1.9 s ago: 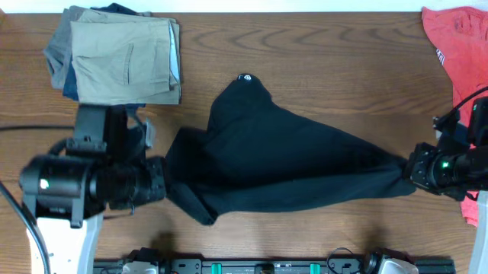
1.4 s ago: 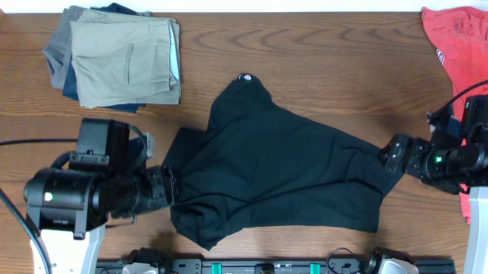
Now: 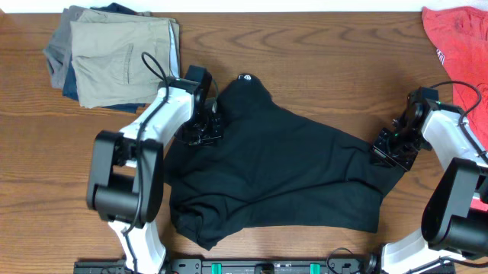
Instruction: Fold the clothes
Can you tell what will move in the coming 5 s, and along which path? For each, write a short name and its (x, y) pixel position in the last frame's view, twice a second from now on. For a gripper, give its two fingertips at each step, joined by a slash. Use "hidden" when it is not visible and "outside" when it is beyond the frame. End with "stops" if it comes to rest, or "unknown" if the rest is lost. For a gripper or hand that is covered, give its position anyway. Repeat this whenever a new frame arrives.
black t-shirt: (267, 169) (263, 163) (254, 157) (246, 149) (247, 144) (247, 143) (247, 143) (247, 143) (247, 143) (251, 145) (252, 146)
robot's left gripper: (216, 143)/(217, 143) (216, 136)/(216, 136) (191, 126)/(191, 126) (189, 117)/(190, 116) (208, 102)/(211, 101) (184, 108)/(187, 106) (165, 125)/(190, 114) (163, 134)/(191, 122) (161, 136)/(193, 124) stops
robot's right gripper: (373, 162)/(373, 162) (367, 167)/(367, 167) (367, 153)/(367, 153) (360, 123)/(360, 123) (351, 101)/(351, 101) (379, 81)/(379, 81) (337, 110)/(337, 110) (323, 152)/(323, 152) (336, 173)/(336, 173) (344, 186)/(344, 186) (380, 201)/(380, 201)

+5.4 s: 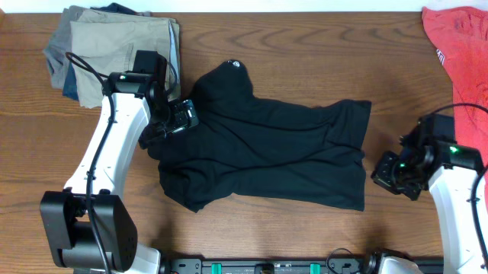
black t-shirt: (253, 147) (253, 147) (253, 147) (258, 148) (271, 151) (279, 153) (279, 153) (281, 152) (285, 150) stops
robot's right gripper: (375, 179)/(375, 179) (341, 181)/(341, 181) (341, 188)/(341, 188) (357, 188)/(357, 188) (397, 200)/(397, 200) (411, 169)/(413, 172) (365, 134)/(365, 135) (358, 141)/(358, 141) (381, 132)/(381, 132) (410, 117)/(412, 119) (409, 111)/(409, 111)

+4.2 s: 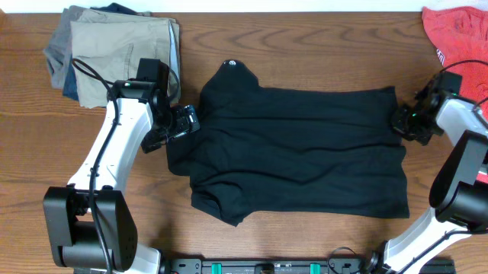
black t-shirt: (287, 149) (287, 149) (287, 149) (287, 149) (288, 148) (293, 135) (296, 132) stops
robot's left gripper: (162, 140)/(196, 128) (162, 140)/(196, 127) (162, 139)/(196, 127) (162, 139)/(196, 127) (162, 139)/(196, 126) (163, 136)/(196, 124) (163, 135)/(196, 122) (161, 146)/(195, 133) (148, 167)/(186, 153) (179, 192)/(216, 185) (206, 199)/(240, 191)
robot's right gripper: (396, 130)/(396, 130) (410, 115)/(413, 117) (396, 114)/(396, 114) (379, 109)/(379, 109) (376, 102)/(376, 102) (368, 71)/(368, 71) (367, 70)/(367, 70) (370, 68)/(398, 86) (392, 69)/(429, 90) (381, 86)/(423, 101) (379, 86)/(424, 99)

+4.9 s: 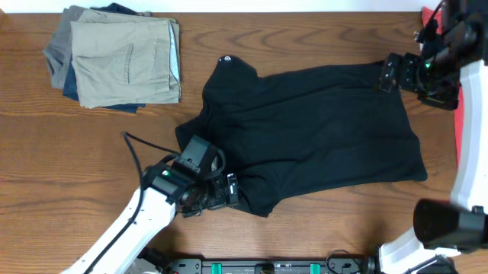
black t-shirt: (298, 133) (296, 135) (295, 137) (293, 139) (292, 140) stops
robot's left gripper: (207, 202)/(242, 195) (214, 198)/(233, 193) (221, 197)/(222, 197) (206, 217)/(207, 217) (210, 221)/(211, 221) (214, 222)/(215, 222) (213, 221)/(214, 221) (214, 220)/(215, 220) stops
robot's right gripper: (377, 86)/(421, 100) (382, 87)/(429, 99) (381, 101)/(426, 114) (406, 125)/(447, 147) (404, 156)/(440, 184) (399, 173)/(426, 205) (406, 188)/(421, 211) (401, 197)/(411, 213) (400, 198)/(409, 213) (402, 202)/(405, 207) (399, 209)/(399, 209)

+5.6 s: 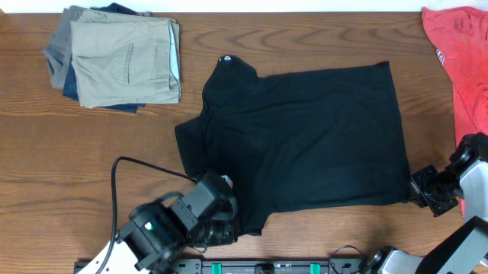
black t-shirt: (292, 142) (293, 143) (292, 135) (294, 127) (294, 121) stops
robot's left gripper: (241, 228)/(242, 228) (240, 227)/(241, 227) (212, 187)/(212, 187) (207, 162)/(208, 162) (218, 176)/(219, 175) (219, 158)/(220, 157) (209, 141)/(210, 140) (213, 138)/(214, 138) (203, 134)/(211, 131) (187, 146)/(222, 142) (206, 167)/(241, 171)
robot's right gripper: (411, 199)/(411, 199) (414, 201)/(414, 201) (421, 194)/(421, 194) (439, 168)/(439, 168) (458, 142)/(458, 142) (446, 136)/(446, 136) (437, 130)/(437, 130) (423, 118)/(423, 118) (423, 113)/(429, 119) (402, 109)/(430, 135) (392, 118)/(420, 143)

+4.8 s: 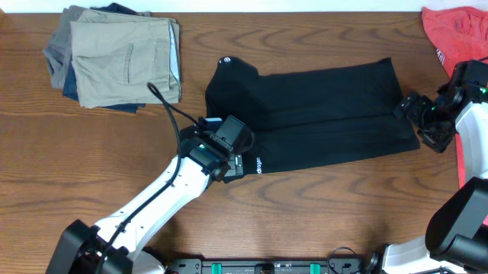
black t-shirt: (295, 120) (295, 120) (288, 127) (282, 134) stops
robot's left gripper: (197, 160)/(232, 160) (210, 169)/(243, 174) (213, 191)/(217, 191) (193, 209)/(208, 211) (204, 179)/(232, 181) (183, 163)/(212, 161) (195, 163)/(221, 163) (200, 161)/(213, 161) (208, 149)/(211, 149) (214, 128)/(217, 127) (202, 129)/(217, 126)
robot's right gripper: (394, 114)/(422, 139) (391, 120)/(420, 144) (390, 122)/(420, 146) (389, 125)/(419, 149) (389, 124)/(419, 148) (387, 127)/(417, 151) (386, 127)/(416, 150) (386, 128)/(416, 151) (386, 128)/(416, 151) (386, 128)/(416, 151) (367, 127)/(397, 146)

